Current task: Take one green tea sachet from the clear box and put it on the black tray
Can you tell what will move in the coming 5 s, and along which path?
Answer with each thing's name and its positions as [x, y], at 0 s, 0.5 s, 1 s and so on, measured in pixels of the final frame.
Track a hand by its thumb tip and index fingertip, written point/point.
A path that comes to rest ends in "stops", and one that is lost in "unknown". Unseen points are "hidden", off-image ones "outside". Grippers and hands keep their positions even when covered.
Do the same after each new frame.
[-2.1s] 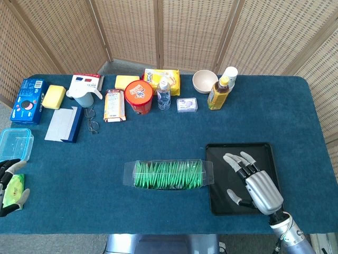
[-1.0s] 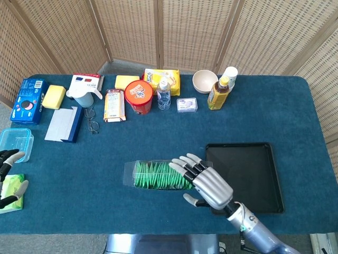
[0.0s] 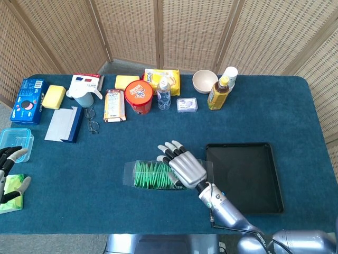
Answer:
clear box with hinged lid: [168, 174] [169, 175] [170, 173] [170, 170] [170, 166] [170, 163] stops
left robot hand: [29, 178]/[27, 150] [29, 177]/[27, 150] [27, 178]/[25, 151] [25, 179]/[22, 152] [24, 181]/[21, 154] stops
right robot hand: [170, 174]/[158, 159] [170, 167]/[164, 161] [171, 160]/[167, 157] [172, 152]/[167, 149] [175, 148]/[165, 134] [174, 152]/[162, 131] [170, 168]/[151, 147] [166, 171]/[151, 161] [165, 172]/[154, 168] [163, 171]/[154, 168] [161, 169]/[152, 166]

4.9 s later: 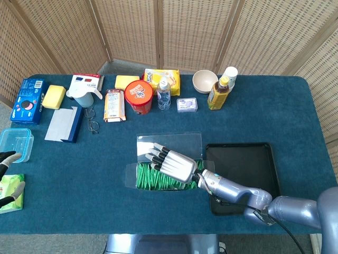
green tea sachet: [170, 176] [168, 175] [167, 175] [167, 175] [167, 175] [169, 173] [183, 166] [208, 157] [231, 155] [239, 160] [241, 161]
right robot hand: [161, 169]/[152, 167] [160, 168]/[152, 165] [162, 169]/[154, 164] [163, 169]/[158, 168] [164, 170]/[159, 169] [166, 168]/[161, 166] [185, 160]/[179, 157] [213, 151]/[210, 147] [238, 147]/[234, 142] [245, 149]/[236, 136] [250, 148]/[242, 127]

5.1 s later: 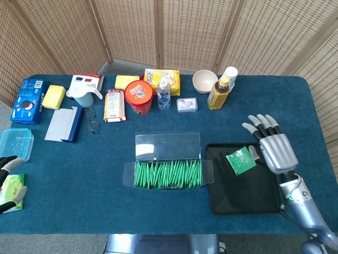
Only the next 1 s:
left robot hand: [25, 187]/[22, 160] [26, 196]/[23, 169] [30, 200]/[25, 174]
right robot hand: [251, 147]/[243, 125] [276, 169]/[274, 145] [283, 179]/[282, 155]

